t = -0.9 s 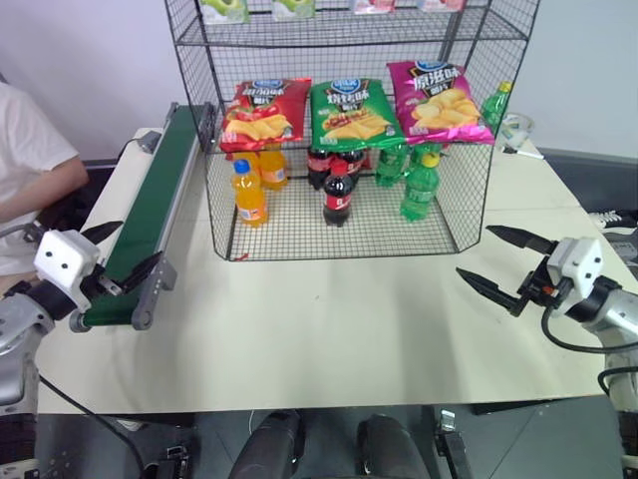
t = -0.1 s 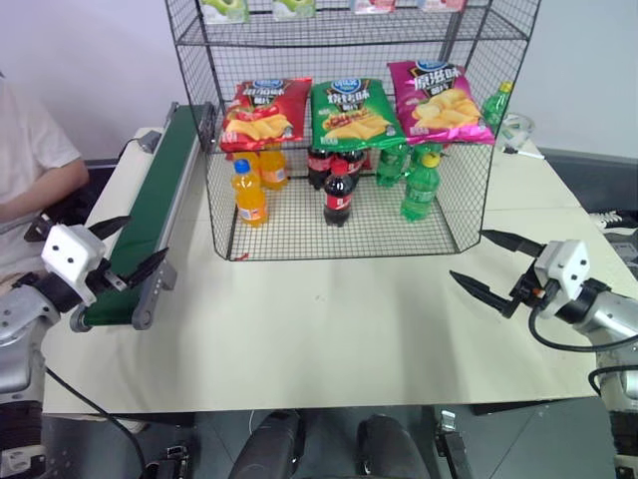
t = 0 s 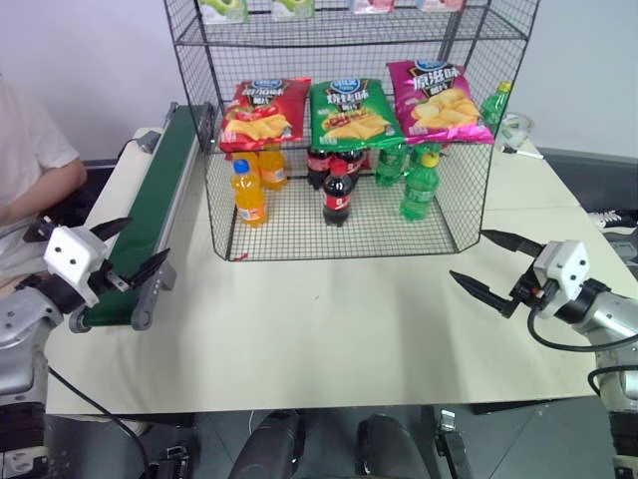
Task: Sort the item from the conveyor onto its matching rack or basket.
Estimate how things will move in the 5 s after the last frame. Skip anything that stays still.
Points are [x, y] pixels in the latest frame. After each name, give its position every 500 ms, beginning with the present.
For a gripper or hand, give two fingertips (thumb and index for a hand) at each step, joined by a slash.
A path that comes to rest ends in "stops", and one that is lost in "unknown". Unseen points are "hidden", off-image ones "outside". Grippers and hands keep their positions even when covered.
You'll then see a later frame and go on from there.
red bag of chips: [265, 114] [254, 109] [242, 105] [136, 102] [169, 110] [177, 128] [166, 147] [160, 167] [153, 190] [141, 218] [127, 250]
left gripper: [133, 218]/[170, 249] [137, 217]/[175, 247] [141, 217]/[179, 246] [142, 218]/[180, 246] [139, 219]/[177, 246] [135, 225]/[175, 251] [117, 246]/[157, 277] [79, 277]/[116, 311] [56, 307]/[90, 337] [62, 311]/[93, 340] [73, 307]/[104, 334]
right gripper: [480, 232]/[449, 270] [477, 228]/[447, 267] [475, 224]/[444, 264] [473, 221]/[443, 262] [466, 217]/[437, 257] [461, 220]/[432, 260] [419, 246]/[403, 293] [387, 254]/[379, 302] [376, 256]/[369, 305] [369, 270]/[365, 321] [367, 271]/[364, 322]
hand on the left: outside outside [191, 76]/[207, 95] [108, 53]/[120, 72] [155, 102]/[163, 117] [106, 145]/[114, 145] outside [24, 293]/[26, 307] [20, 295]/[24, 308] [16, 297]/[22, 309] [12, 297]/[17, 308]
hand on the right: outside outside [40, 203]/[22, 220] [25, 193]/[22, 214] [32, 196]/[28, 216] [31, 195]/[22, 218] outside outside outside outside outside

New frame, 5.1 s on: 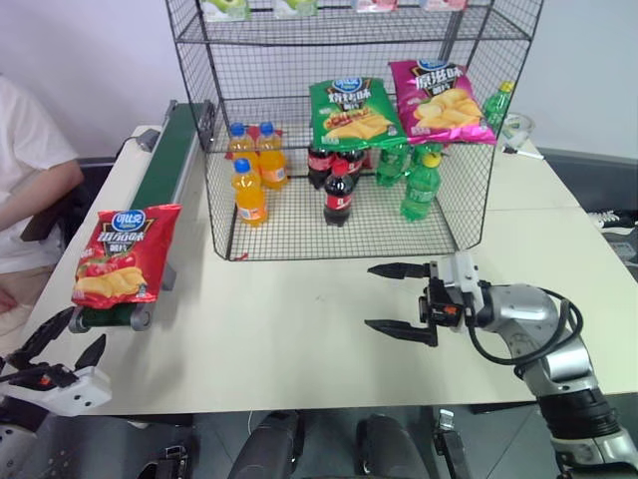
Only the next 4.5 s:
red bag of chips: [125, 256] [112, 294] [111, 297] [134, 257] [197, 178] [240, 124] [248, 115] stops
left gripper: [75, 306]/[106, 333] [85, 298]/[113, 329] [94, 297]/[109, 318] [124, 264]/[128, 272] [184, 173]/[187, 183] [226, 121]/[230, 131] [238, 119]/[241, 127] [229, 99]/[241, 120] [216, 89]/[241, 128] [213, 105]/[240, 144]
right gripper: [367, 270]/[364, 321] [368, 268]/[364, 318] [368, 267]/[363, 316] [379, 249]/[367, 296] [406, 210]/[376, 249] [417, 196]/[380, 233] [417, 198]/[380, 235] [417, 198]/[380, 235] [414, 198]/[378, 235] [410, 199]/[375, 237]
hand on the left: [11, 296]/[16, 307] [8, 297]/[13, 308] [6, 299]/[11, 310] [6, 299]/[11, 310] outside outside outside [2, 304]/[6, 315] [10, 296]/[17, 308] [20, 282]/[31, 297]

